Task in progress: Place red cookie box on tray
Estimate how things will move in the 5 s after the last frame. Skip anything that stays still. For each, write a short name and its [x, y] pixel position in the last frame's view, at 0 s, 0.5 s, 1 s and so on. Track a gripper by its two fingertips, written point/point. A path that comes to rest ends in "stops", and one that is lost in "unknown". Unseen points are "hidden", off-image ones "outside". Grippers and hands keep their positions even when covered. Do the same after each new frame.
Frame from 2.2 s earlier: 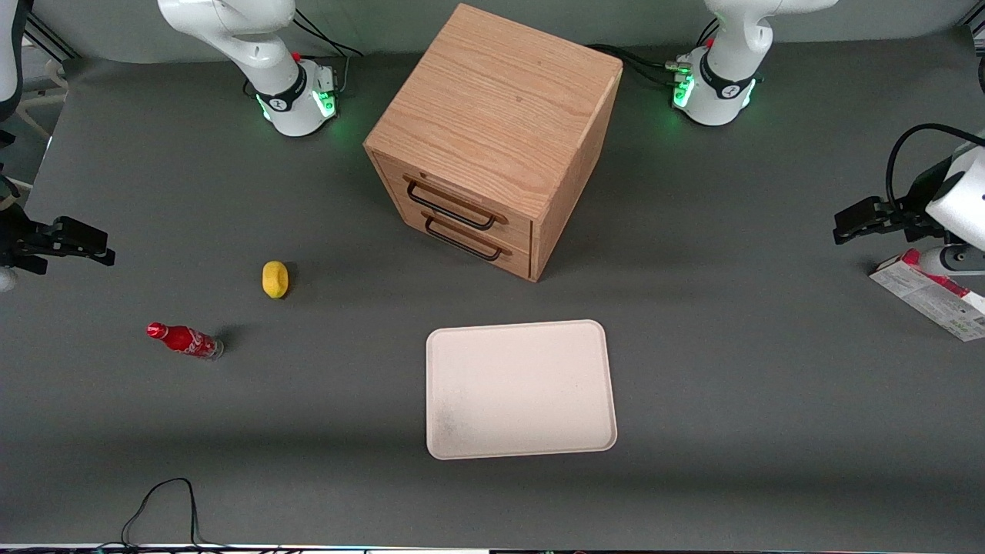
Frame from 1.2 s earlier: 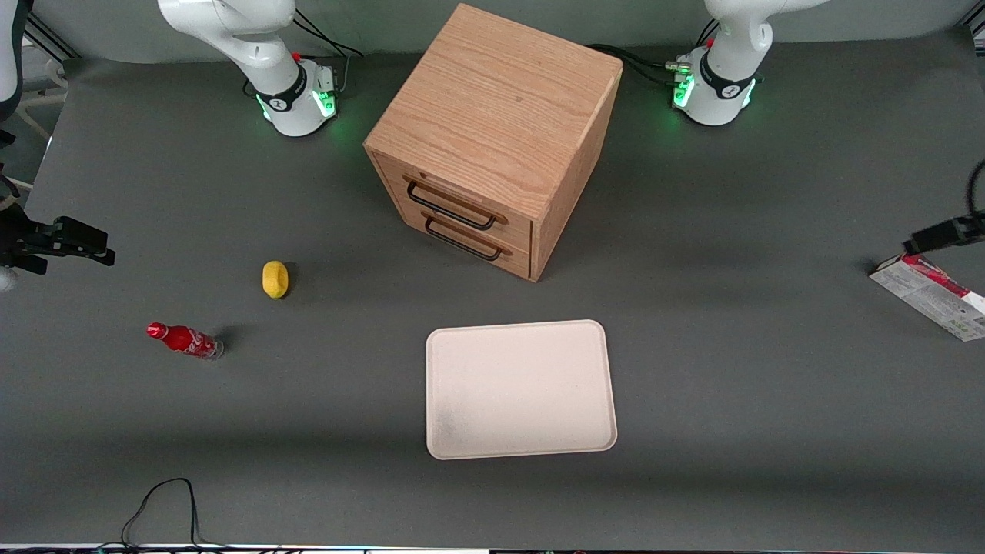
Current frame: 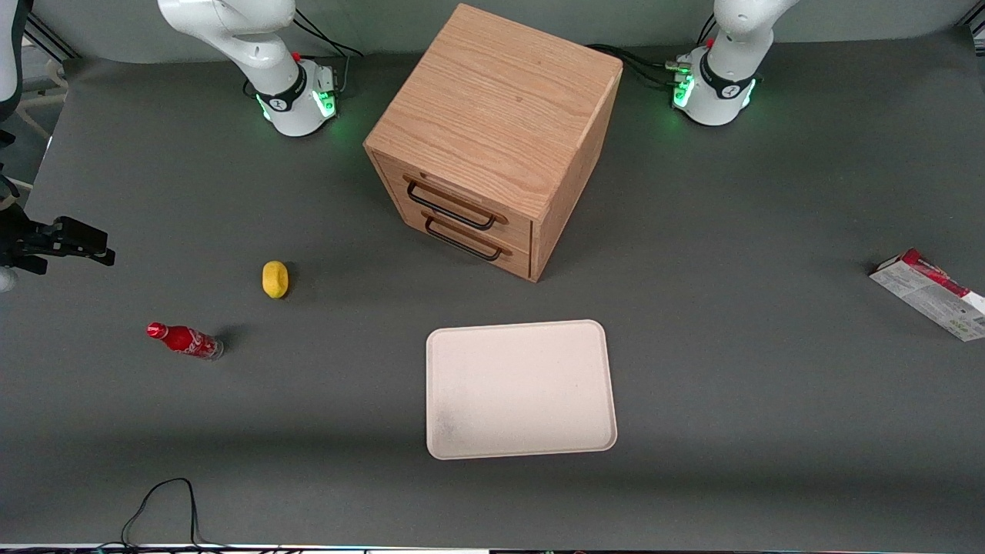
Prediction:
red and white cookie box: [934, 295] [934, 295] [934, 295] [933, 298] [943, 295] [969, 258] [977, 230] [964, 262] [880, 305] [728, 339] [636, 357]
gripper: outside outside [939, 304]/[956, 273] [936, 303]/[947, 284] [937, 300]/[937, 298] outside outside outside [873, 303]/[875, 303] [710, 337]/[713, 337] [620, 353]/[622, 353]

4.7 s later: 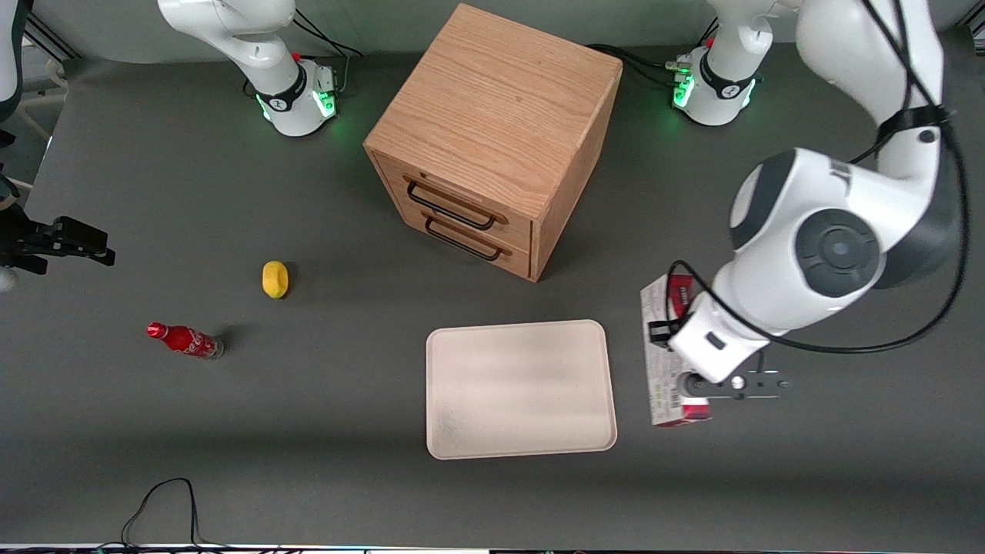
red and white cookie box: [676, 349] [611, 362] [600, 385] stops
gripper: [669, 346]/[671, 346] [604, 357]/[605, 357] [599, 385]/[601, 385] [598, 381]/[599, 381] [592, 378]/[596, 378] [592, 375]/[630, 370] [626, 320]/[684, 315] [801, 272]/[869, 269] [844, 280]/[911, 279] [855, 273]/[922, 271] [850, 252]/[919, 250]

